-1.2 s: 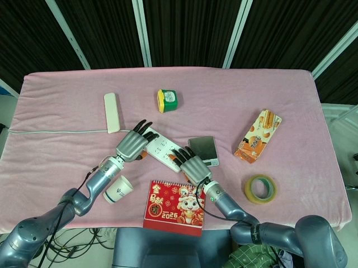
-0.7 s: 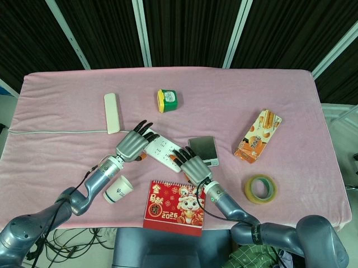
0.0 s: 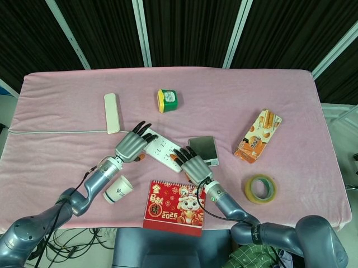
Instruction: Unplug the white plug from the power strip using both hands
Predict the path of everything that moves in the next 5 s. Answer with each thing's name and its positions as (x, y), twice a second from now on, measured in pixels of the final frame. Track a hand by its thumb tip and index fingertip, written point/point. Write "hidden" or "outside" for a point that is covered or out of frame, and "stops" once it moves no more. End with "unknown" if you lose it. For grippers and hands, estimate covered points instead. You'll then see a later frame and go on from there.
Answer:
left robot hand: (145, 155)/(158, 136) (147, 154)/(159, 137) (148, 154)/(158, 141) (148, 155)/(156, 144) (147, 155)/(155, 144) (147, 155)/(155, 144) (147, 155)/(155, 144) (146, 155)/(154, 145) (146, 154)/(154, 144) (147, 153)/(155, 143) (147, 151)/(155, 141)

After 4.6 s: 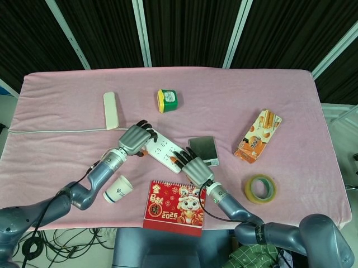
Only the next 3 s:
white plug: (146, 145) (146, 144) (145, 141) (131, 139) (106, 148) (93, 158) (88, 162)
left robot hand: (147, 152)/(155, 142) (148, 151)/(155, 140) (151, 147)/(156, 136) (137, 146)/(140, 134) (113, 157)/(114, 144) (99, 165)/(102, 145) (95, 168)/(99, 139)
right robot hand: (186, 175)/(171, 157) (187, 175)/(171, 157) (186, 175)/(171, 158) (196, 164)/(183, 146) (231, 156)/(221, 130) (263, 153)/(256, 124) (280, 150)/(276, 122)

